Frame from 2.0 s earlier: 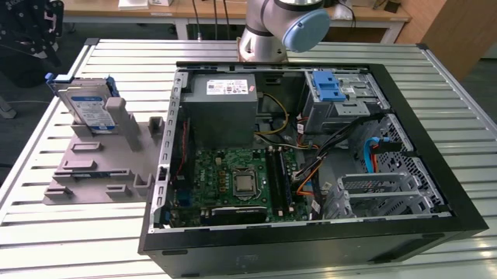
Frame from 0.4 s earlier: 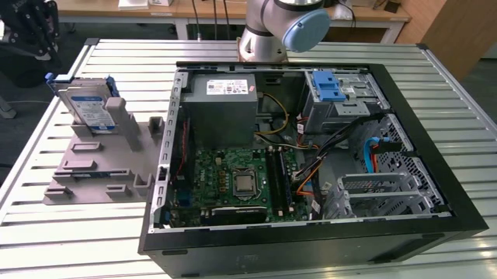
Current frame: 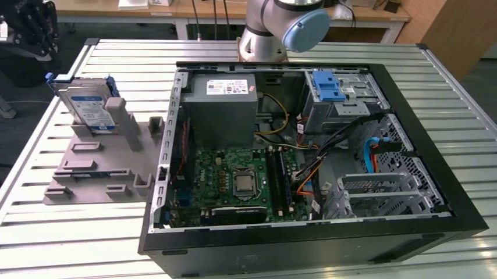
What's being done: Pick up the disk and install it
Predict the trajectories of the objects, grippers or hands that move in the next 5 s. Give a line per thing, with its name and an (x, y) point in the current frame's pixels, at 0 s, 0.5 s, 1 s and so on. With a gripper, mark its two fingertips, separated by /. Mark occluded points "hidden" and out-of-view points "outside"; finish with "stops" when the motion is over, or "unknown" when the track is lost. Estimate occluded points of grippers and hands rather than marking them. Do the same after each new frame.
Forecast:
gripper: (59, 70)/(59, 70) (60, 69)/(58, 72) (62, 66)/(56, 75) (64, 63)/(55, 79) (66, 61)/(54, 82) (68, 64)/(56, 85) (69, 65)/(57, 86) (68, 66)/(57, 87) (69, 68)/(58, 88) stops

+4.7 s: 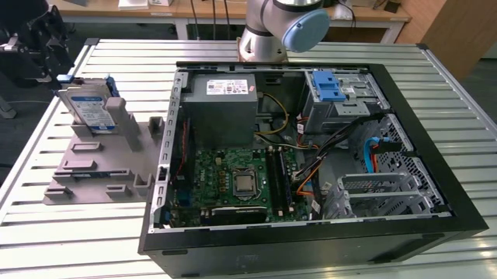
gripper: (70, 69)/(58, 90) (70, 70)/(59, 91) (71, 73)/(60, 94) (72, 74)/(61, 95) (72, 75)/(61, 95) (73, 78)/(63, 96) (75, 82)/(66, 100) (76, 84)/(67, 102) stops

